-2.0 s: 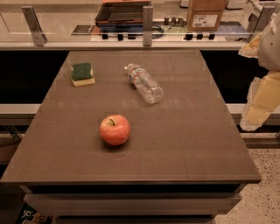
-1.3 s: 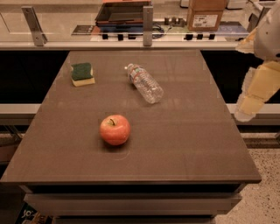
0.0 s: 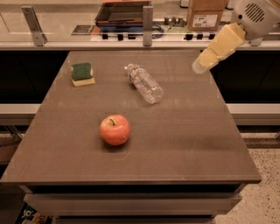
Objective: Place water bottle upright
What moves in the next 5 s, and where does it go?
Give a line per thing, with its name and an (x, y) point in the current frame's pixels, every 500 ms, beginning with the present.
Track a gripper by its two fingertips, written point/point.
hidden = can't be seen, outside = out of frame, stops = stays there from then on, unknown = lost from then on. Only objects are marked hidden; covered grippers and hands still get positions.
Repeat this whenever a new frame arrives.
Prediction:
robot gripper with yellow fingers: (198, 69)/(234, 34) (180, 65)/(234, 40) (167, 62)/(227, 39) (155, 59)/(218, 35) (146, 59)/(207, 36) (138, 60)/(195, 39) (132, 59)/(188, 39) (129, 66)/(184, 49) (127, 73)/(180, 58) (123, 82)/(173, 68) (121, 88)/(169, 75)

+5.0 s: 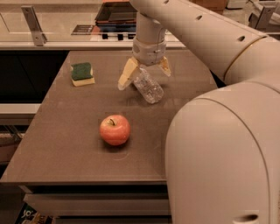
clear plastic water bottle: (145, 84) (145, 84) (145, 84) (144, 84) (145, 83) (146, 82) (146, 82) (149, 75) (150, 66) (149, 57) (147, 51)
robot gripper with yellow fingers: (121, 88)/(169, 75) (118, 91)/(164, 78) (115, 93)/(160, 80) (123, 94)/(158, 81) (129, 92)/(157, 81) (136, 90)/(155, 80) (136, 90)/(152, 80) (140, 84)/(156, 72) (139, 73)/(156, 63) (136, 64)/(152, 55) (133, 58)/(149, 49)

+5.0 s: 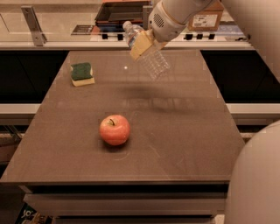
clear plastic water bottle: (147, 51) (147, 48) (146, 46) (144, 44) (143, 41) (143, 40) (143, 39) (145, 40) (147, 44) (148, 49) (148, 54)
robot gripper with yellow fingers: (133, 58)/(149, 49) (133, 55)/(148, 47) (133, 53)/(147, 44) (131, 52)/(145, 42) (130, 50)/(143, 40) (131, 49)/(143, 39) (131, 48)/(143, 38) (133, 48)/(145, 38) (136, 52)/(147, 41) (137, 57)/(148, 46) (136, 63)/(147, 52)

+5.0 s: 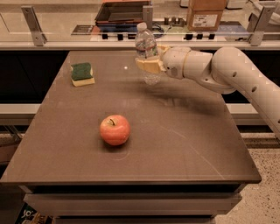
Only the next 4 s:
clear plastic water bottle: (148, 54) (146, 59) (144, 61) stops
robot gripper with yellow fingers: (136, 63)/(147, 52) (135, 67)/(145, 56) (133, 68)/(144, 57) (132, 67)/(143, 56) (132, 67)/(143, 56) (132, 67)/(143, 56) (132, 67)/(143, 56) (131, 68)/(143, 56) (129, 72)/(143, 55)

